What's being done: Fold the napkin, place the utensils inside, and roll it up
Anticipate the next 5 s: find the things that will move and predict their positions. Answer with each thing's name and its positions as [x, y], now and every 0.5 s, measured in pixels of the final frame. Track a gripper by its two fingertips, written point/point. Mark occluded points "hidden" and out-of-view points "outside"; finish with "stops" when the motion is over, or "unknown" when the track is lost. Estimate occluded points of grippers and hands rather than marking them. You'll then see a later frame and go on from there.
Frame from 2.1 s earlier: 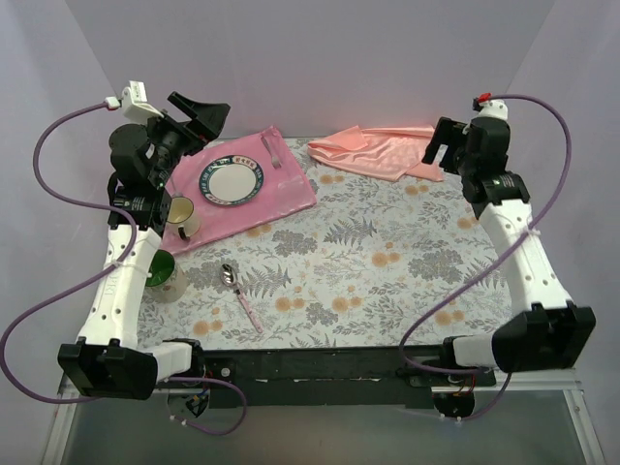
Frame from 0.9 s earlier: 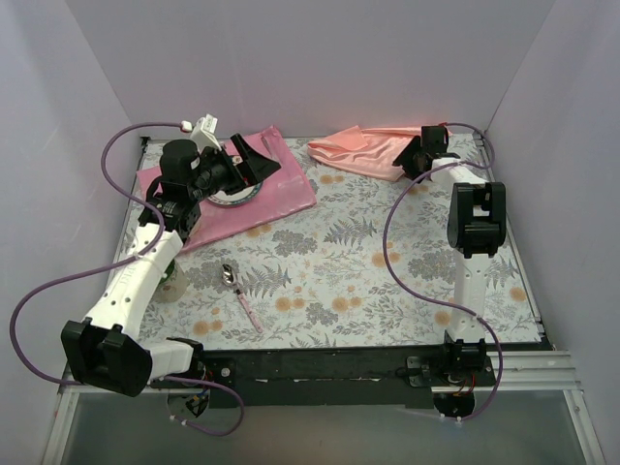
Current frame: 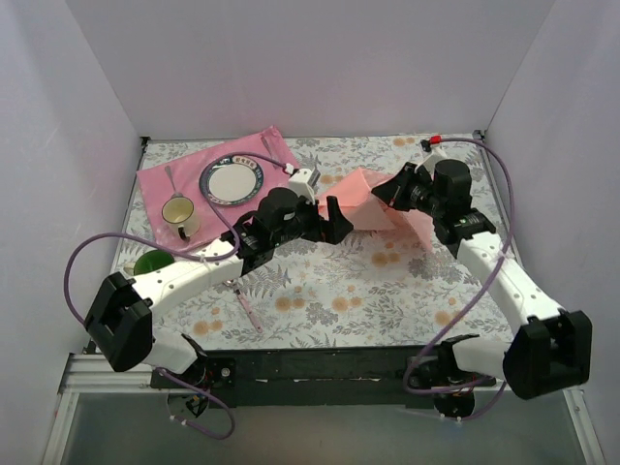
salmon satin napkin: [383, 203] [381, 235] [375, 236] [373, 236] [373, 236] [379, 238] [381, 238] [354, 217] [326, 255] [351, 270] [358, 275]
robot's left gripper: [323, 218]/[352, 224] [347, 233]/[380, 242] [316, 247]/[348, 258] [321, 277]/[351, 285] [331, 274]/[344, 277] [350, 251]/[352, 251] [352, 246]/[354, 247] [353, 187]/[355, 189] [316, 156]/[319, 157] [337, 217]/[358, 225] [297, 197]/[330, 205]
robot's right gripper: [375, 188]/[375, 188] [368, 191]/[368, 191] [353, 248]/[377, 249] [374, 268]/[399, 271] [385, 277]/[411, 283] [381, 285]/[400, 289] [388, 273]/[389, 273] [392, 202]/[392, 202] [401, 238]/[401, 238] [428, 272]/[453, 274] [381, 238]/[411, 240]

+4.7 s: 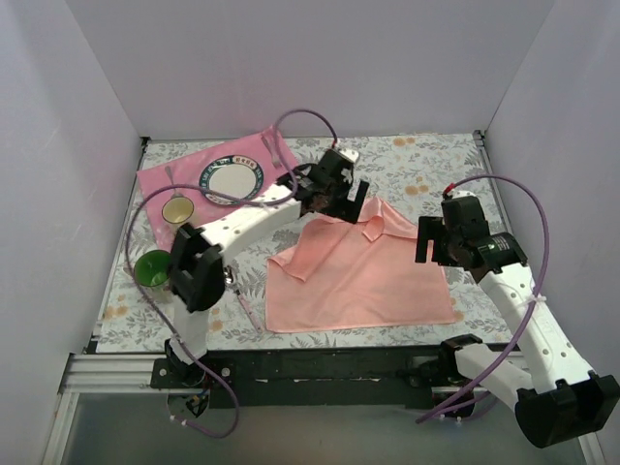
salmon satin napkin: [358, 275] [358, 275] [358, 275] [374, 268] [383, 264] [383, 264] [389, 263] [401, 262] stops
robot's left gripper: [321, 205]/[355, 216] [288, 230]/[321, 234] [273, 239]/[302, 235] [292, 239]/[318, 236] [320, 266]/[348, 270] [336, 262]/[356, 268] [343, 244]/[346, 245] [295, 175]/[321, 175] [317, 243]/[340, 246] [320, 277]/[341, 280] [321, 282]/[342, 285]
robot's right gripper: [420, 254]/[455, 256] [373, 234]/[398, 236] [378, 226]/[380, 226] [419, 177]/[420, 177] [408, 215]/[434, 215] [419, 259]/[419, 259] [425, 268]/[425, 268] [464, 276]/[464, 276] [395, 231]/[414, 239] [365, 202]/[372, 208] [361, 204]/[366, 211]

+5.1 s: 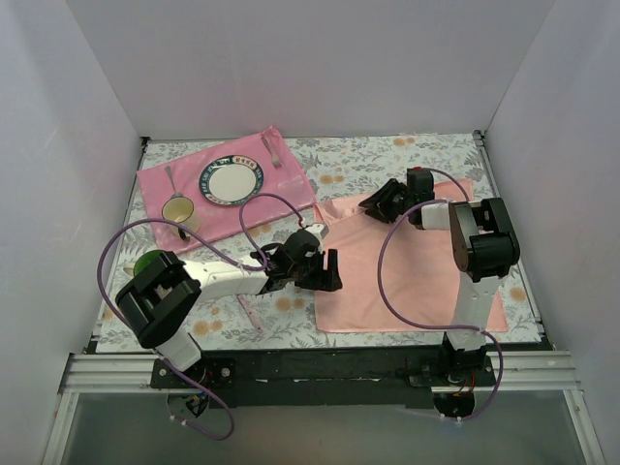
salmon satin napkin: [405, 262] [403, 251] [401, 247] [400, 247] [401, 248] [402, 248] [403, 249] [403, 250] [403, 250] [408, 245] [417, 234]
robot's left gripper: [321, 282]/[342, 285] [322, 286]/[343, 289] [338, 254]/[362, 257] [345, 245]/[370, 247] [339, 272]/[361, 274] [349, 282]/[371, 286] [329, 213]/[360, 212] [250, 196]/[282, 184] [251, 203]/[283, 191] [250, 202]/[282, 190] [260, 204]/[292, 193]
robot's right gripper: [361, 203]/[366, 211] [352, 181]/[356, 189] [357, 125]/[365, 134] [382, 211]/[395, 217] [411, 250]/[425, 255] [441, 263]/[454, 272] [388, 256]/[409, 256] [335, 335]/[344, 322] [326, 329]/[333, 315] [335, 313]/[335, 313] [402, 230]/[402, 230]

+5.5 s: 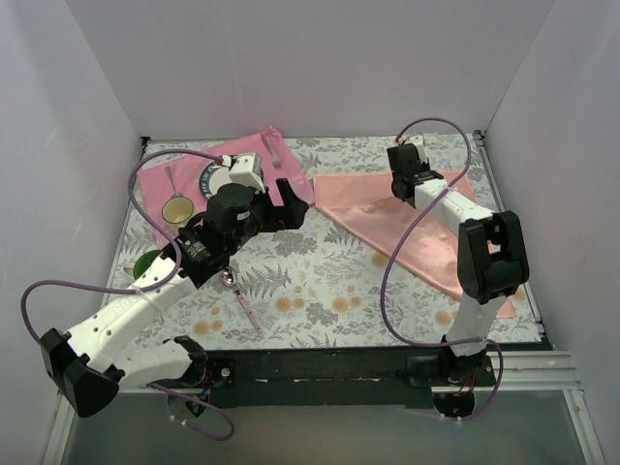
robot's left gripper: [272, 205]/[307, 203] [272, 200]/[309, 200] [277, 199]/[314, 200] [282, 197]/[319, 198] [287, 195]/[324, 195] [289, 197]/[326, 196] [290, 195]/[326, 194] [291, 196]/[327, 193] [292, 195]/[328, 193] [294, 197]/[330, 195] [299, 199]/[333, 197]
robot's right gripper: [429, 190]/[429, 190] [448, 176]/[448, 176] [450, 163]/[450, 163] [456, 165]/[456, 165] [460, 169]/[460, 169] [460, 167]/[460, 167] [460, 167]/[460, 167] [460, 165]/[460, 165] [458, 162]/[458, 162] [457, 166]/[457, 166] [455, 175]/[455, 175]

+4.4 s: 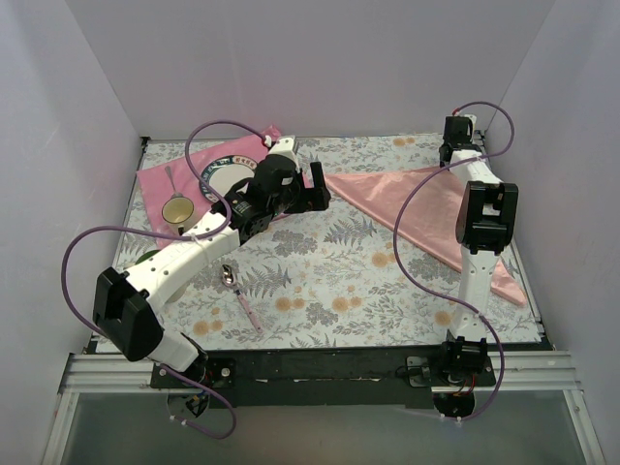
robot's left gripper: [294, 197]/[329, 194] [298, 199]/[333, 197] [313, 197]/[343, 193] [327, 178]/[348, 174] [336, 178]/[351, 175] [348, 169]/[359, 167] [343, 173]/[351, 171] [337, 174]/[345, 172] [339, 169]/[347, 167] [341, 166]/[347, 164] [333, 168]/[336, 167]
robot's right gripper: [458, 166]/[458, 166] [455, 177]/[455, 177] [459, 171]/[459, 171] [467, 172]/[467, 172] [456, 172]/[471, 175] [459, 224]/[476, 230] [484, 262]/[490, 266] [498, 292]/[499, 293] [509, 303]/[509, 305] [512, 306]/[512, 306] [509, 309]/[509, 309]

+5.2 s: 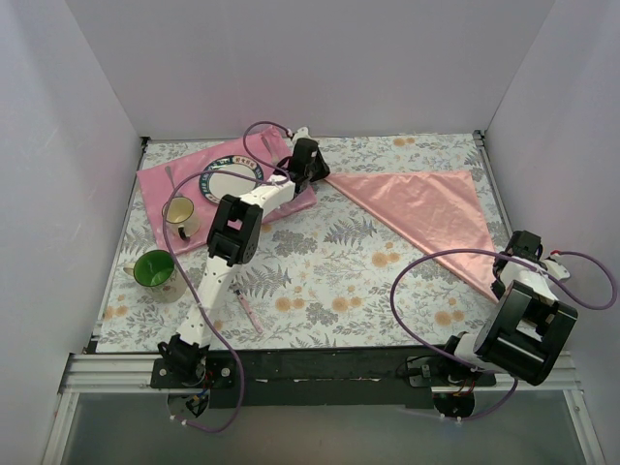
robot's left gripper: [324, 169]/[327, 168] [319, 167]/[322, 167] [336, 172]/[339, 171] [322, 178]/[325, 177] [328, 177]/[332, 176] [323, 181]/[329, 180] [358, 190]/[365, 189] [346, 196]/[354, 195] [378, 203]/[387, 202] [384, 225]/[392, 224] [388, 230]/[396, 229]
robot's right gripper: [510, 309]/[510, 309] [509, 305]/[509, 305] [509, 303]/[509, 303] [510, 308]/[510, 308] [498, 284]/[499, 284] [506, 296]/[507, 296] [456, 241]/[456, 241] [452, 253]/[452, 254] [459, 199]/[462, 200] [458, 180]/[459, 180] [465, 186]/[466, 186]

